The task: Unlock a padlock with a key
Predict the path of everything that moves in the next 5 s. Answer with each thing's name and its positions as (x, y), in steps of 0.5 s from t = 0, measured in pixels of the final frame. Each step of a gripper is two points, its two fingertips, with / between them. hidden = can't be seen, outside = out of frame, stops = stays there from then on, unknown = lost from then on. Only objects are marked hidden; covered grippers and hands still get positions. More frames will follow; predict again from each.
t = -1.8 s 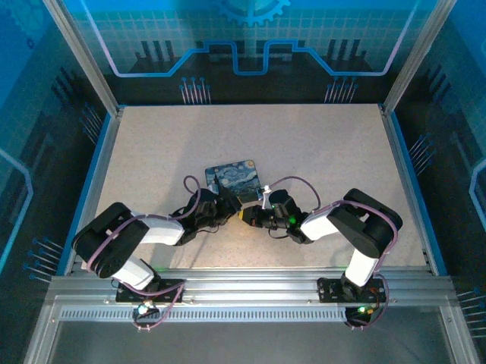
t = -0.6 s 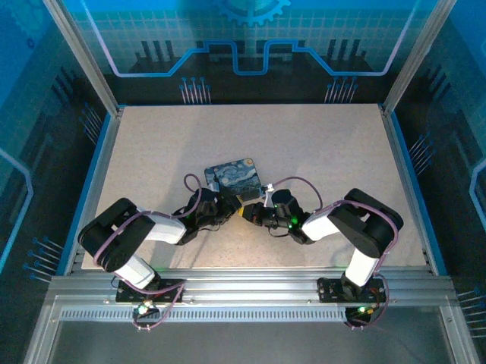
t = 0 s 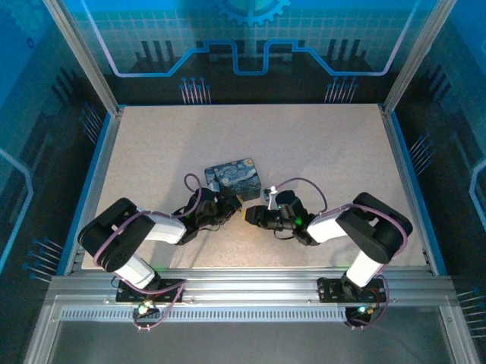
robot's right gripper: (244, 213)/(248, 215) (252, 208)/(263, 200) (255, 220)/(261, 203) (247, 222)/(247, 209) (243, 219)/(243, 210) (242, 217)/(242, 208) (241, 216)/(241, 208) (245, 216)/(245, 206) (244, 218)/(244, 208) (241, 219)/(240, 210) (240, 219)/(239, 210)

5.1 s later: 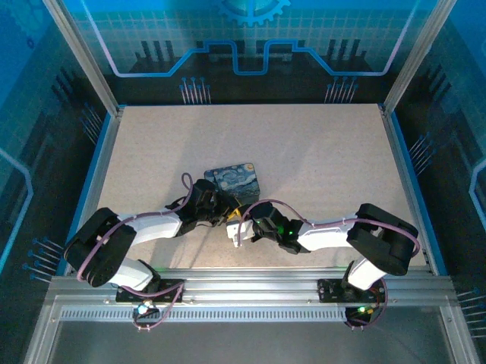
robot's left gripper: (237, 206)/(240, 203) (238, 207)/(241, 203) (238, 207)/(241, 203) (237, 205)/(240, 202) (238, 203)/(241, 200) (238, 203)/(240, 200) (232, 204)/(238, 196) (216, 198)/(224, 188) (210, 198)/(219, 188) (215, 199)/(222, 190) (231, 179)/(240, 172)
robot's right gripper: (240, 219)/(239, 210) (239, 217)/(238, 211) (238, 214)/(238, 211) (238, 211)/(238, 210) (239, 209)/(239, 208) (239, 209)/(239, 208) (240, 207)/(241, 207) (245, 203)/(245, 203) (251, 203)/(251, 203) (263, 206)/(264, 206) (266, 206)/(267, 206)

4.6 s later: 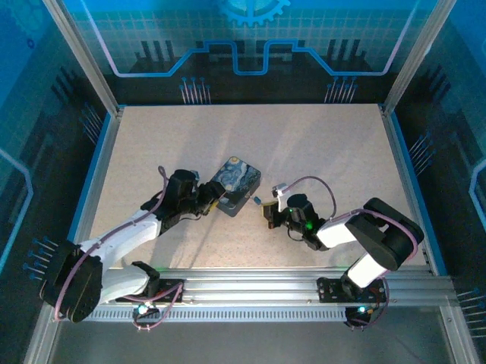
small blue padlock: (256, 199) (256, 202) (256, 204) (255, 206) (253, 208) (250, 209) (248, 210) (245, 212) (243, 212) stops
small silver key: (262, 205) (261, 207) (260, 210) (258, 212) (255, 214) (251, 215) (250, 216) (245, 218) (242, 218) (240, 216) (238, 215)
robot's left gripper: (217, 197)/(224, 188) (234, 178)/(243, 171) (236, 184)/(245, 177) (233, 186)/(242, 180) (229, 187)/(238, 180) (226, 187)/(235, 180) stops
robot's right gripper: (264, 205)/(265, 205) (266, 207)/(267, 207) (265, 209)/(268, 209) (269, 198)/(277, 197) (255, 201)/(263, 199) (245, 201)/(252, 198) (241, 203)/(246, 201) (242, 207)/(246, 206) (243, 207)/(246, 206) (241, 205)/(245, 204) (240, 202)/(244, 201)

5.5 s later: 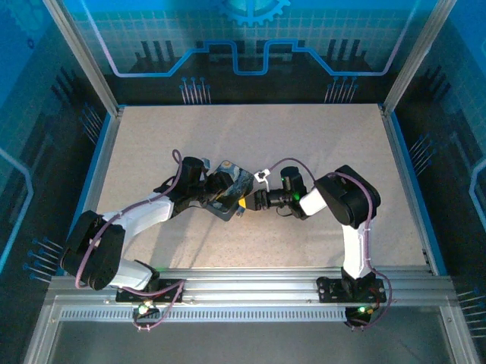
small blue padlock: (241, 209) (241, 210) (240, 210) (242, 209) (245, 206) (251, 203) (257, 204) (265, 215) (272, 229) (272, 236) (270, 238)
small silver key: (238, 215) (238, 216) (237, 216) (239, 215) (241, 212) (247, 209) (253, 210) (261, 223) (269, 236) (270, 244) (268, 245)
robot's left gripper: (223, 186)/(232, 180) (223, 186)/(232, 180) (223, 187)/(232, 180) (223, 187)/(232, 180) (223, 187)/(232, 180) (220, 187)/(231, 179) (202, 178)/(217, 170) (172, 182)/(194, 175) (167, 187)/(191, 180) stops
robot's right gripper: (239, 201)/(243, 200) (240, 204)/(242, 202) (242, 204)/(243, 204) (244, 204)/(244, 204) (250, 200)/(250, 200) (256, 198)/(256, 198) (261, 196)/(261, 196) (270, 208)/(270, 208) (276, 223)/(277, 223) (275, 231)/(276, 231) (271, 231)/(272, 231)

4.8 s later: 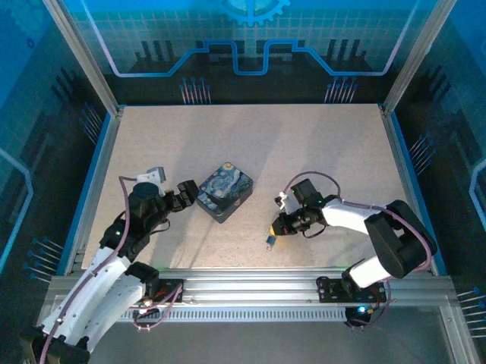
robot's left gripper: (167, 189)/(190, 181) (168, 190)/(191, 183) (169, 191)/(192, 183) (160, 179)/(184, 170) (143, 171)/(171, 163) (140, 176)/(167, 168) (139, 178)/(166, 170) (142, 175)/(168, 168) (146, 171)/(173, 167) (153, 167)/(179, 165) (154, 168)/(179, 165)
robot's right gripper: (273, 231)/(273, 231) (270, 231)/(273, 230) (271, 222)/(276, 221) (287, 195)/(297, 192) (311, 180)/(334, 179) (322, 175)/(347, 176) (321, 175)/(346, 175) (318, 173)/(343, 172) (314, 172)/(338, 169) stops

